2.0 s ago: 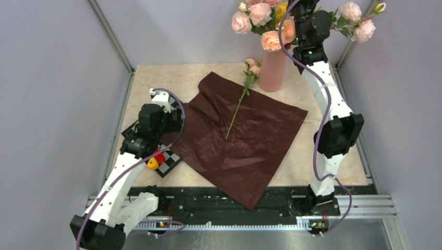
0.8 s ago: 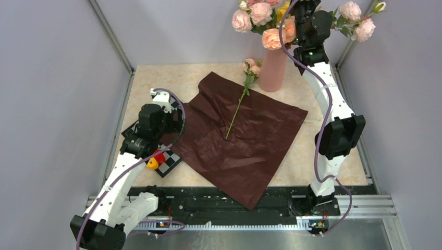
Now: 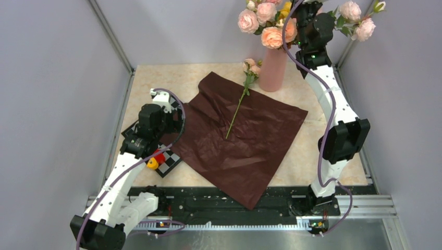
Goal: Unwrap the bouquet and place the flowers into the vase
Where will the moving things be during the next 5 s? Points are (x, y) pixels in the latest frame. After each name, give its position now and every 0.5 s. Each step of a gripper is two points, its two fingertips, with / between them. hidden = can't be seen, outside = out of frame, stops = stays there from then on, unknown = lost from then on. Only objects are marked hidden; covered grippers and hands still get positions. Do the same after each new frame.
white rose stem: hidden hidden hidden (296, 14) (296, 19) (296, 23) stops
robot's left gripper: (162, 118)/(183, 119) (162, 118)/(183, 119) (163, 118)/(183, 120) (163, 118)/(184, 120) (163, 118)/(184, 120) (164, 118)/(185, 120) (164, 119)/(185, 121) (170, 120)/(190, 122) (204, 127)/(222, 131) (226, 117)/(240, 121) (232, 115)/(241, 118)
robot's right gripper: outside outside outside (288, 6)/(290, 6) (284, 17)/(295, 17) (285, 28)/(304, 26) (290, 39)/(312, 36) (299, 69)/(321, 69) (296, 108)/(314, 110) (285, 124)/(299, 127) (283, 126)/(295, 128)

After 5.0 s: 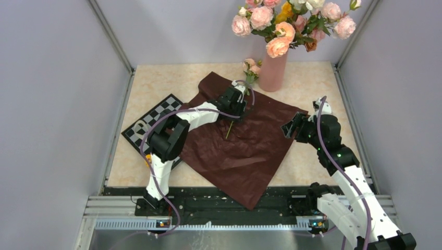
peach rose stem: (244, 93) (244, 94) (244, 94) (232, 89) (226, 90) (225, 96) (223, 102) (223, 103) (232, 101) (259, 78) (295, 18)
robot's left gripper: (232, 115)/(241, 118) (232, 115)/(239, 117) (237, 117)/(237, 117) (229, 114)/(229, 114) (214, 130)/(214, 130) (213, 137)/(213, 137) (213, 143)/(213, 143) (214, 145)/(214, 145) (211, 146)/(219, 150) (197, 128)/(213, 129) (168, 107)/(186, 104)
robot's right gripper: (283, 126)/(295, 128) (282, 125)/(293, 128) (282, 125)/(293, 127) (282, 125)/(292, 128) (270, 121)/(280, 123) (236, 115)/(245, 115) (222, 89)/(229, 88) (217, 93)/(220, 93) (224, 97)/(224, 97) (256, 85)/(256, 85) (300, 0)/(301, 0)

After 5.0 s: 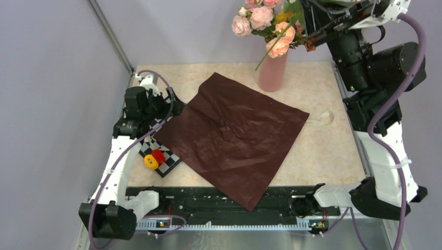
peach rose stem: (298, 12) hidden hidden hidden hidden hidden (271, 8) (271, 10) (271, 14) (272, 20) (272, 24)
robot's left gripper: (166, 107)/(184, 104) (160, 110)/(177, 106) stops
robot's right gripper: outside outside outside outside outside outside (269, 0)/(269, 0) (269, 9)/(269, 8) (265, 15)/(272, 12) (265, 17)/(281, 10) (266, 28)/(288, 18)

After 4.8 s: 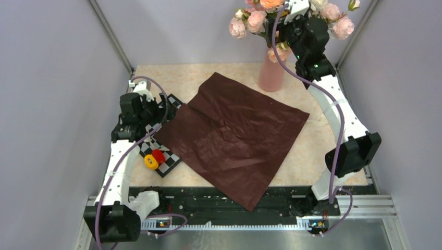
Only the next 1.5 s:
robot's left gripper: (158, 112)/(176, 108) (155, 111)/(174, 108) (143, 112)/(164, 108) (128, 126)/(149, 117)
robot's right gripper: (264, 23)/(286, 13) (273, 30)/(298, 20) (296, 59)/(322, 56) (303, 100)/(327, 101)

